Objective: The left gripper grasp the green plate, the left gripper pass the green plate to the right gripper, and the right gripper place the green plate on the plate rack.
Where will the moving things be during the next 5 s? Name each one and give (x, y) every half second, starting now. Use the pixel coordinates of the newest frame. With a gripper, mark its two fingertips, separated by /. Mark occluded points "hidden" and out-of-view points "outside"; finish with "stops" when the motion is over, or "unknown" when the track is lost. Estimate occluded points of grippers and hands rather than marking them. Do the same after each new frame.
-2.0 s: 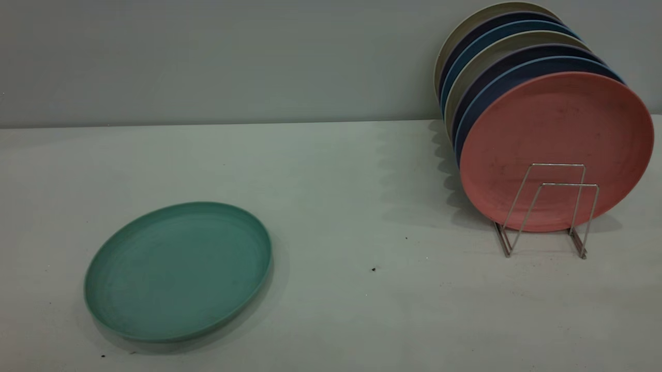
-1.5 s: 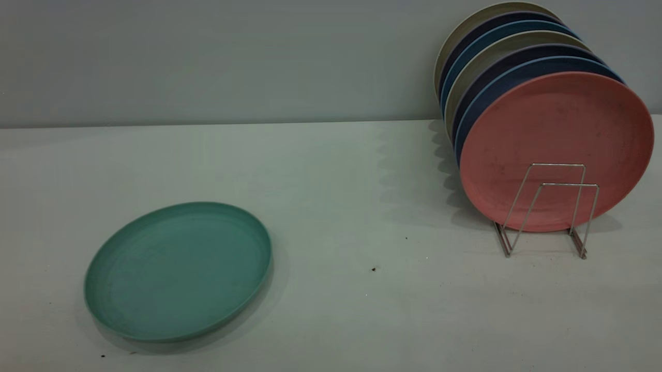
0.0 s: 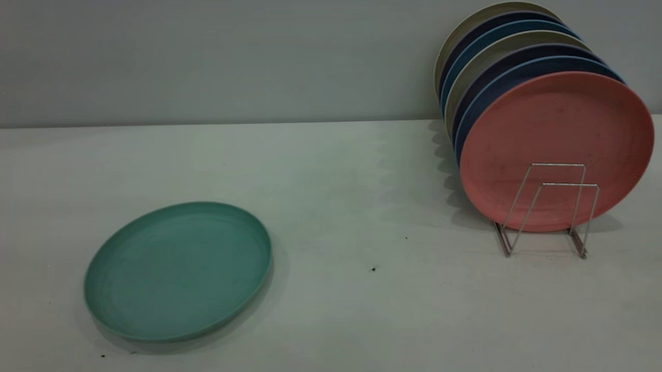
green plate: (178, 272) (178, 272) (178, 272) (178, 272) (179, 271) (195, 263) (221, 247) (247, 231) (270, 222) (295, 214) (320, 194)
robot's left gripper: outside outside (6, 175)/(61, 171) (51, 259)/(96, 256) (85, 283)/(127, 275) (108, 285)/(128, 281) (122, 285)/(128, 283) (159, 227)/(160, 226) (192, 213)/(192, 213) (218, 209)/(219, 209) (242, 195)/(243, 195)
robot's right gripper: outside outside (436, 220)/(473, 214) (363, 197)/(401, 202) (326, 177)/(361, 187) (374, 164)/(403, 181) (393, 155)/(420, 173) (396, 158)/(424, 173) (390, 166)/(415, 179) (383, 176)/(408, 191) (384, 175)/(399, 185)

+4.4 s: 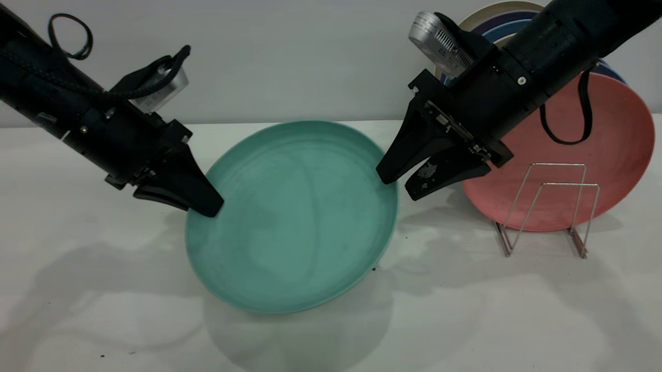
green plate: (292, 217) (320, 195) (318, 188) (326, 191) (334, 194) (447, 117) (553, 56) (573, 78) (567, 69) (563, 79) (560, 105)
robot's left gripper: (215, 209)/(216, 209) (241, 197)/(242, 196) (236, 197)/(253, 188) (229, 172)/(256, 155) (167, 108)/(189, 95) (150, 102)/(172, 87) stops
robot's right gripper: (384, 175)/(409, 191) (382, 174)/(401, 187) (389, 179)/(392, 182) (392, 176)/(395, 178) (411, 171)/(414, 173) (484, 62)/(485, 61) outside outside (623, 16)/(624, 10) (615, 25)/(616, 19) (611, 38)/(612, 33)

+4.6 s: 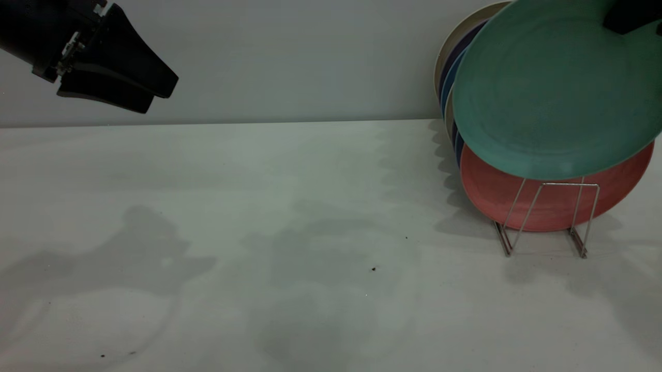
green plate: (562, 83) (559, 110) (557, 138) (558, 162) (561, 175) stops
robot's left gripper: (151, 102)/(172, 87) (151, 102)/(172, 87) (152, 103)/(172, 87) (152, 103)/(172, 87) outside outside outside outside outside outside outside
robot's right gripper: (614, 23)/(615, 18) (609, 46)/(610, 41) (601, 63)/(603, 54) (615, 59)/(626, 36) outside outside outside outside outside outside outside

